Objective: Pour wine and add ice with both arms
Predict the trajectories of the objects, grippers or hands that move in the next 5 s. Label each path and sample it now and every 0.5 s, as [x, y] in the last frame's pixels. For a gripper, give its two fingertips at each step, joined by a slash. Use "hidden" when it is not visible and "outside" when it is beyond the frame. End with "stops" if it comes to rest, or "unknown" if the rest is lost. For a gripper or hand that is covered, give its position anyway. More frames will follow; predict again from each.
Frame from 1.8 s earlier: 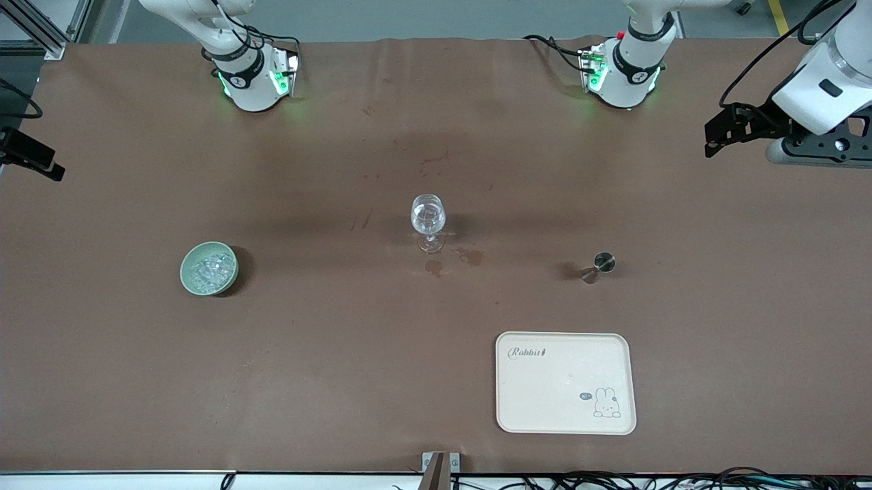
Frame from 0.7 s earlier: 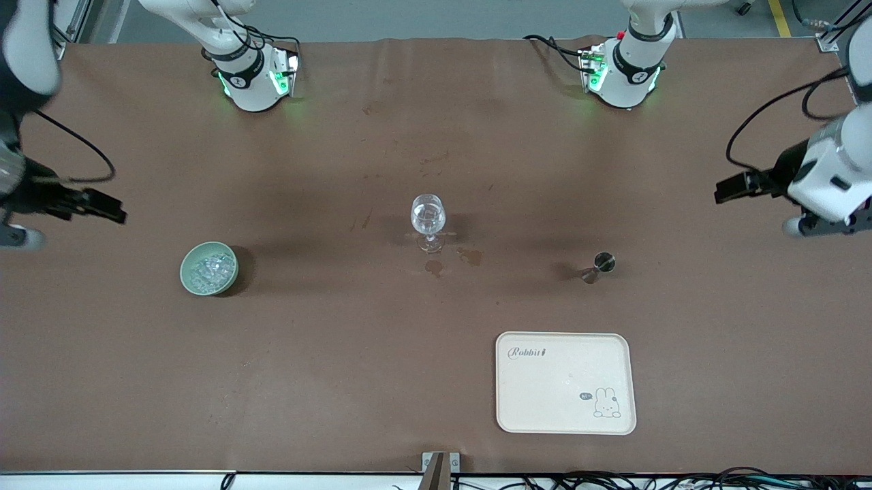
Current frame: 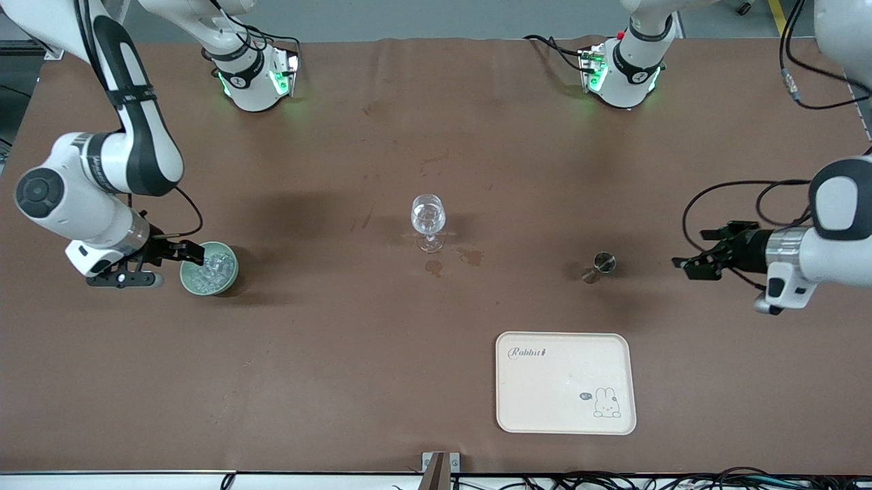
steel jigger: [599, 267] [599, 267] [599, 267] [599, 267] [599, 267] [599, 267] [599, 268] [589, 273] [554, 269] [494, 243] [459, 218]
robot's left gripper: [676, 260]/[702, 235] [641, 283]/[652, 254] [617, 291]/[622, 262] [607, 287]/[611, 260] [596, 285]/[600, 261] [589, 281]/[593, 263] [590, 278]/[592, 266] [586, 280]/[587, 272] [547, 280]/[549, 271] [489, 257]/[492, 248] [469, 233]/[473, 225]
robot's right gripper: [159, 262]/[198, 261] [182, 266]/[213, 265] [194, 266]/[217, 265] [201, 265]/[219, 264] [203, 265]/[219, 264] [206, 265]/[220, 264] [207, 265]/[219, 264] [207, 265]/[215, 265] [179, 256]/[189, 256] [98, 215]/[110, 216] [43, 170]/[56, 172]

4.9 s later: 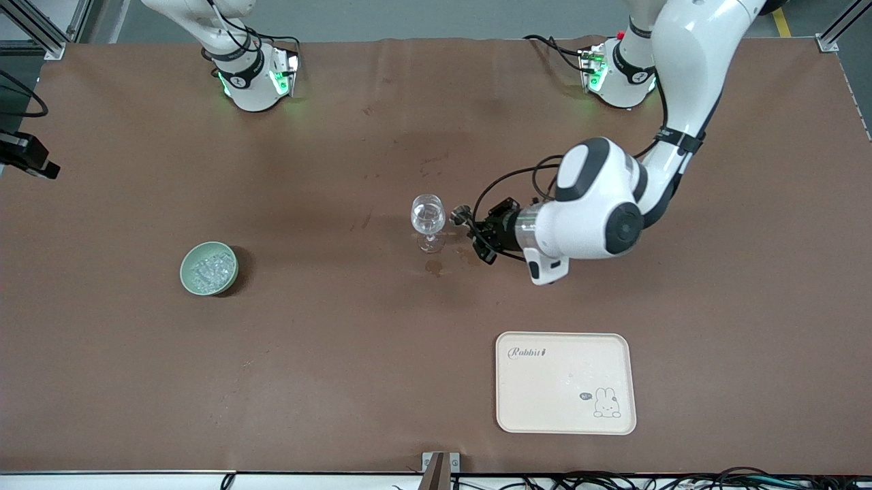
steel jigger: [461, 219] [449, 211] [437, 203] [434, 203] [432, 204] [433, 207] [443, 217] [483, 255] [541, 311] [598, 367] [600, 367]
robot's left gripper: [470, 235]/[474, 227] [460, 227]/[464, 219] [450, 219]/[453, 210] [449, 217]/[452, 209] [450, 219]/[453, 211] [448, 219]/[452, 211] [450, 232]/[454, 223] [478, 262]/[481, 253] [559, 328]/[558, 318] [594, 377]/[590, 368] [595, 375]/[591, 366]
robot's right gripper: [43, 171]/[57, 173] [46, 170]/[59, 172] [53, 170]/[66, 171] [53, 170]/[66, 171] [51, 171]/[65, 172] [47, 177]/[60, 178] [46, 177]/[60, 178] [110, 169]/[124, 170] [277, 156]/[289, 159] [392, 186]/[402, 190] [416, 200]/[426, 203]

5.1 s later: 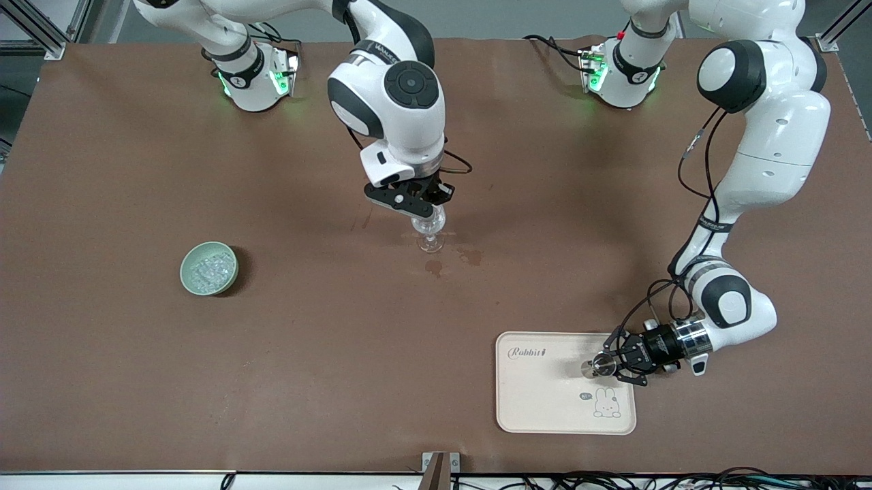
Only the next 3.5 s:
robot's left gripper: [594, 375]/[590, 365] [624, 388]/[611, 352] [703, 371]/[707, 334] [737, 328]/[772, 301] [773, 254]/[834, 243] [742, 201]/[799, 195] [719, 159]/[775, 154] [699, 154]/[757, 152]
robot's right gripper: [415, 201]/[425, 205] [415, 203]/[424, 207] [417, 203]/[426, 206] [413, 202]/[431, 208] [399, 202]/[439, 218] [252, 204]/[299, 226] [81, 187]/[138, 205] [13, 189]/[74, 198]

